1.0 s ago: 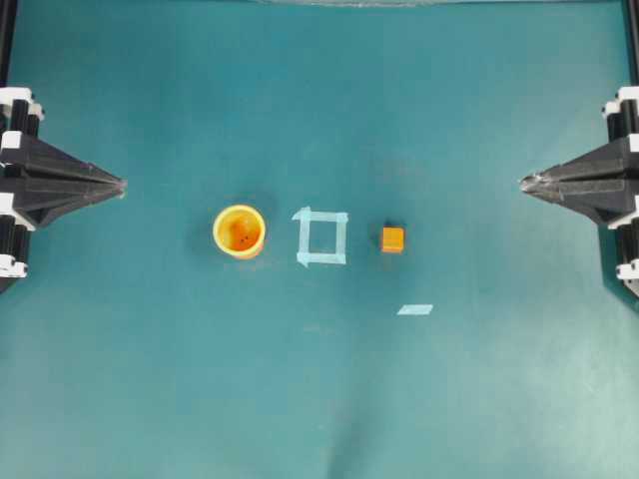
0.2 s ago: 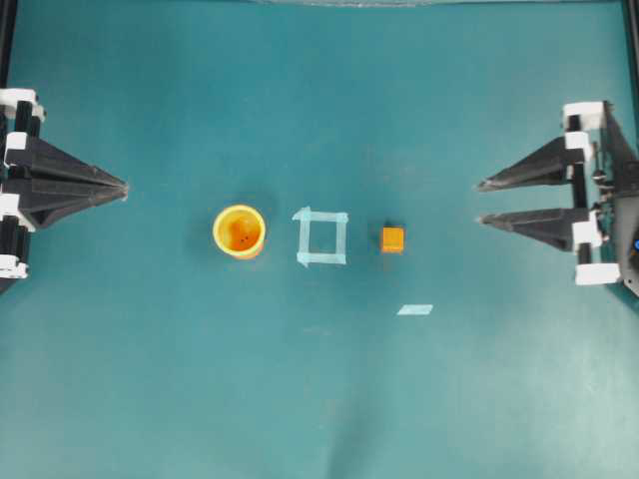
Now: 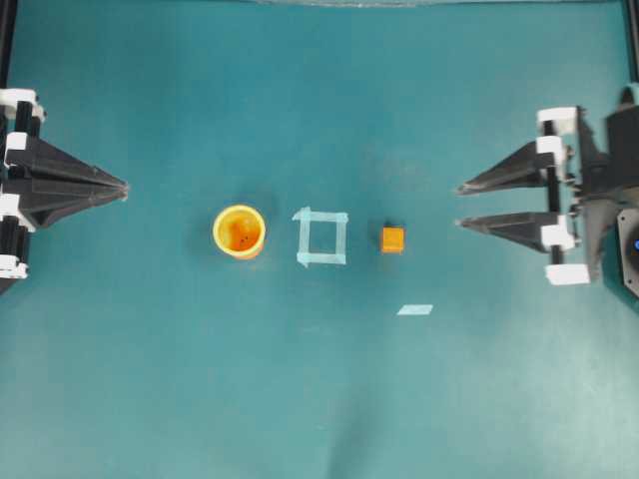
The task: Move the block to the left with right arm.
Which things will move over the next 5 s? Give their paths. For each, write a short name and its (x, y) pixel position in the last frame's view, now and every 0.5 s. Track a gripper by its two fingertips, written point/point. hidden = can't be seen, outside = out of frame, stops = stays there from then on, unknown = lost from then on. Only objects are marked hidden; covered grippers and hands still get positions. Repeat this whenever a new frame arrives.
orange block: (392, 239) (392, 239) (393, 240) (393, 240) (391, 242) (366, 233) (306, 212) (220, 200) (162, 193) (151, 186) (147, 184)
left gripper: (128, 186)/(128, 194) (120, 185)/(120, 193) (104, 184)/(104, 192) (94, 183)/(94, 191) stops
right gripper: (456, 191)/(457, 223) (411, 199)/(412, 231) (389, 209)/(390, 240) (388, 219)/(387, 251) (384, 227)/(382, 256) (362, 218)/(359, 246) (303, 198)/(300, 228) (219, 185)/(215, 217) (160, 178)/(156, 210) (149, 171)/(144, 203) (145, 169)/(140, 201)

